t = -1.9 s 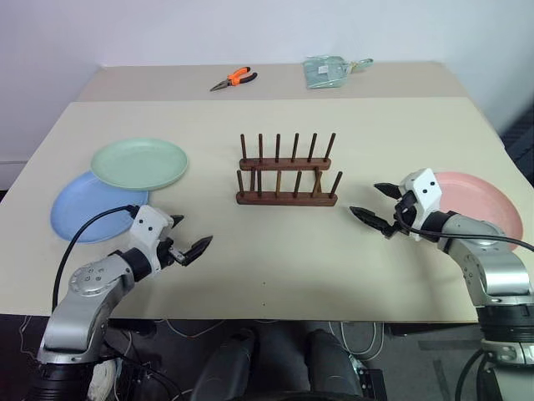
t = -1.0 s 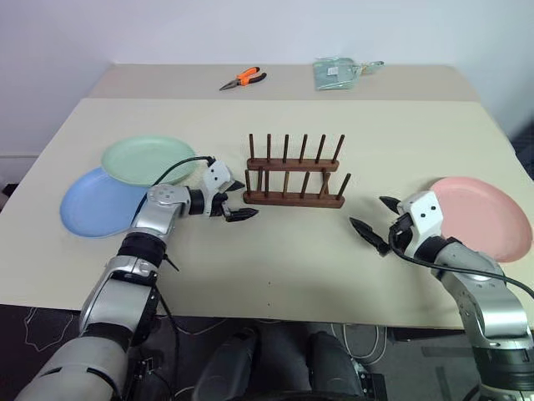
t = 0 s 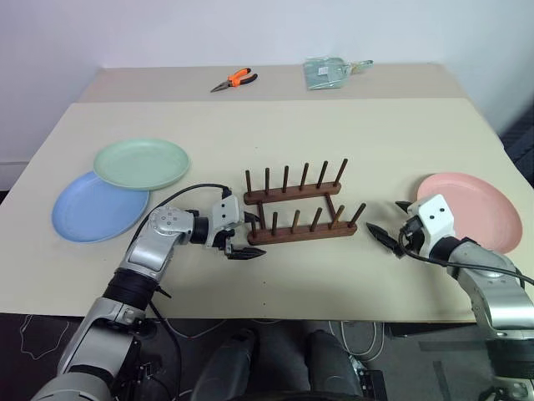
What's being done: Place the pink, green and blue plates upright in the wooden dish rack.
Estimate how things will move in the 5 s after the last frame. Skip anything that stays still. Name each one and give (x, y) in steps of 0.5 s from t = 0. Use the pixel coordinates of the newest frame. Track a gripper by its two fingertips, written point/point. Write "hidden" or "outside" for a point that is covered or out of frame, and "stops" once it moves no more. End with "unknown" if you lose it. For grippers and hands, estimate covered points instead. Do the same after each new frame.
wooden dish rack: (301, 206) (299, 194) (296, 182) (297, 176) (298, 174) (298, 172) stops
pink plate: (469, 212) (465, 213) (462, 213) (460, 204) (455, 181) (417, 119) (357, 114) (349, 135) (345, 144) (348, 146) (352, 146)
green plate: (141, 164) (141, 165) (141, 167) (141, 168) (140, 167) (139, 166) (139, 166) (139, 166) (139, 166) (146, 160) (158, 149)
left gripper: (260, 219)/(267, 252) (261, 215)/(266, 236) (262, 211)/(265, 219) (265, 210)/(268, 214) (274, 217)/(277, 220) (279, 220)/(284, 225) (273, 218)/(277, 222) (272, 216)/(276, 221) (188, 169)/(220, 173) (144, 164)/(164, 170) (129, 164)/(132, 170)
right gripper: (365, 222)/(395, 202) (351, 218)/(372, 203) (337, 213)/(349, 204) (354, 210)/(371, 194) (385, 187)/(395, 179) (389, 128)/(395, 125) (354, 97)/(358, 93) (348, 96)/(351, 92) (341, 93)/(379, 60) (300, 134)/(335, 91) (267, 174)/(292, 126)

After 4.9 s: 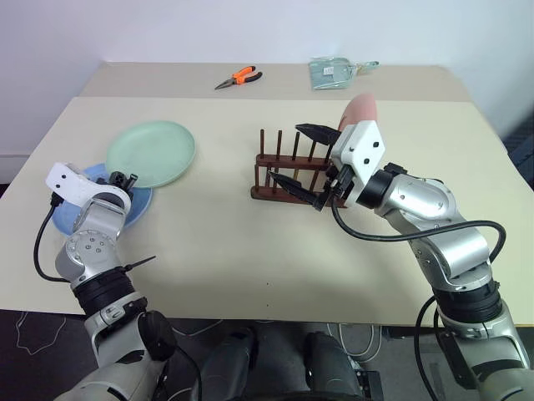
wooden dish rack: (302, 171) (302, 171) (299, 171) (295, 170) (287, 170) stops
pink plate: (352, 146) (352, 146) (349, 145) (344, 144) (335, 143) (331, 142) (332, 142) (332, 143) (337, 143) (345, 144) (353, 145)
green plate: (150, 154) (211, 117) (247, 109) (267, 111) (287, 98) (296, 101) (298, 119) (300, 137) (305, 146) (308, 147) (312, 148)
blue plate: (103, 200) (101, 200) (97, 201) (93, 202) (85, 206) (83, 208) (83, 208) (83, 208) (87, 207) (98, 206) (109, 205)
left gripper: (124, 171)/(127, 177) (164, 119)/(167, 124) (192, 95)/(198, 95) (176, 93)/(208, 86) (184, 168)/(211, 181) (220, 188)/(244, 202) (187, 182)/(218, 191) (155, 177)/(192, 181) (126, 179)/(163, 180) (106, 190)/(127, 196) (85, 202)/(91, 213)
right gripper: (269, 172)/(295, 125) (257, 183)/(276, 133) (252, 176)/(261, 147) (253, 160)/(253, 155) (275, 108)/(279, 105) (288, 93)/(292, 88) (273, 98)/(292, 79) (259, 103)/(291, 69) (247, 115)/(284, 72) (234, 143)/(262, 96) (221, 171)/(239, 120)

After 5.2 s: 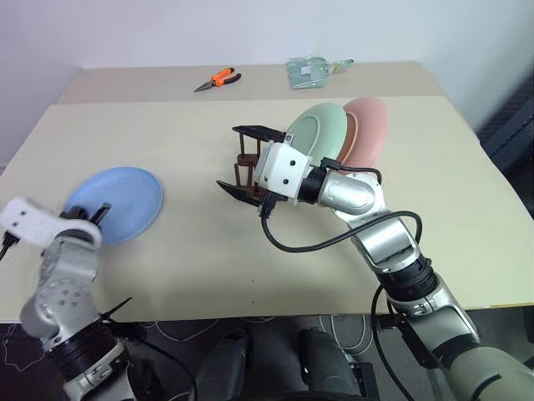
wooden dish rack: (285, 170) (283, 170) (281, 170) stops
pink plate: (355, 145) (354, 145) (350, 144) (347, 144) (348, 144) (345, 144) (342, 144) (339, 144) (339, 144) (339, 144) (344, 144)
green plate: (313, 149) (311, 149) (307, 148) (304, 148) stops
blue plate: (113, 205) (111, 206) (131, 177) (186, 100) (213, 90) (213, 85) (224, 84) (235, 104) (235, 110) (242, 134) (239, 139)
left gripper: (78, 206)/(78, 218) (77, 212)/(82, 223) (99, 182)/(103, 189) (133, 101)/(137, 105) (134, 85)/(150, 77) (100, 124)/(139, 109) (127, 190)/(163, 194) (161, 199)/(193, 206) (173, 199)/(204, 209) (188, 198)/(218, 210) (199, 199)/(229, 211)
right gripper: (216, 180)/(232, 128) (218, 186)/(233, 134) (219, 186)/(232, 136) (220, 181)/(227, 131) (217, 158)/(218, 138) (211, 131)/(211, 125) (212, 102)/(214, 98) (223, 108)/(226, 104) (224, 104)/(226, 99) (230, 109)/(233, 104) (233, 81)/(271, 57)

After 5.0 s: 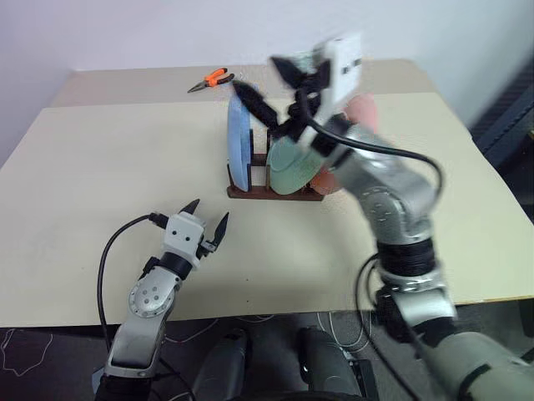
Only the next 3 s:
pink plate: (344, 144) (338, 144) (340, 144) (342, 144) (340, 144) (321, 141) (315, 141)
green plate: (301, 148) (297, 148) (289, 144) (280, 140) (279, 140) (280, 140) (275, 140)
left gripper: (199, 199)/(229, 211) (234, 191)/(261, 210) (235, 194)/(262, 212) (236, 196)/(262, 215) (239, 198)/(264, 216) (237, 199)/(262, 217) (179, 202)/(206, 216)
right gripper: (233, 81)/(271, 57) (317, 182)/(318, 179) (312, 183)/(312, 180) (306, 184)/(307, 180) (392, 118)/(395, 113) (349, 137)/(350, 133) (377, 177)/(379, 174)

